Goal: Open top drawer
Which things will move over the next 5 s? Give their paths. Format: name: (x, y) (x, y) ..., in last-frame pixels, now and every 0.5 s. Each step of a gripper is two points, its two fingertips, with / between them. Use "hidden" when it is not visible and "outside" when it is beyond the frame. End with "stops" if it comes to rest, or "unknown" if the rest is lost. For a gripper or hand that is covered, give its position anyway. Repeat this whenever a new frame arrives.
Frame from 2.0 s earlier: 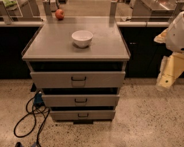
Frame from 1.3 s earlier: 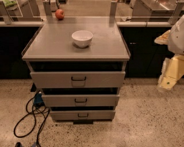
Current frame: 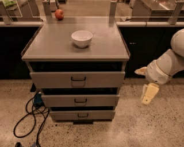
robot gripper with yellow fingers: (135, 72)/(144, 103) (125, 68)/(136, 99) (119, 67)/(131, 99) (118, 69)/(125, 101) (108, 68)/(113, 100) (99, 68)/(102, 99) (99, 69)/(101, 100) (100, 68)/(100, 100) (100, 68)/(99, 100) (101, 68)/(99, 98) (102, 68)/(99, 97)

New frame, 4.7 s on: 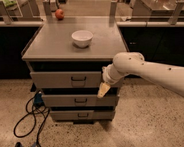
grey drawer with black handle: (78, 79) (78, 79) (78, 79) (78, 79) (78, 79) (78, 80) (78, 81) (78, 82) (78, 83) (77, 84) (77, 86)
robot gripper with yellow fingers: (102, 68)/(99, 97) (101, 68)/(99, 97) (99, 68)/(97, 96) (97, 67)/(95, 94) (95, 68)/(93, 90) (94, 71)/(93, 85) (93, 74)/(93, 82) (94, 75)/(93, 84) (94, 76)/(93, 85) (94, 78)/(93, 88) (94, 80)/(93, 91)

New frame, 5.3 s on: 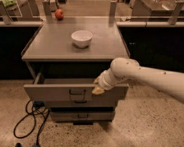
grey drawer with black handle: (77, 87) (77, 88) (77, 89) (77, 90) (77, 91) (76, 91) (76, 92) (76, 93) (76, 94) stops
robot gripper with yellow fingers: (94, 82)/(93, 92) (94, 84)/(93, 95) (94, 86)/(93, 97) (94, 88)/(93, 99) (94, 90)/(93, 100) (94, 91)/(93, 102) (94, 93)/(93, 104) (94, 95)/(93, 106) (94, 96)/(93, 107) (94, 97)/(93, 108) (94, 98)/(93, 109)

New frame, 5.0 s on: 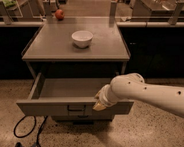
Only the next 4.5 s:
grey drawer with black handle: (76, 95) (76, 95) (76, 96) (75, 97) (76, 98) (75, 99) stops
robot gripper with yellow fingers: (94, 98)/(93, 109) (95, 99)/(93, 110) (94, 100)/(93, 112) (94, 102)/(93, 114) (95, 103)/(93, 114) (95, 105)/(93, 117) (95, 107)/(93, 119) (95, 107)/(93, 119) (95, 107)/(93, 119) (97, 103)/(95, 119)

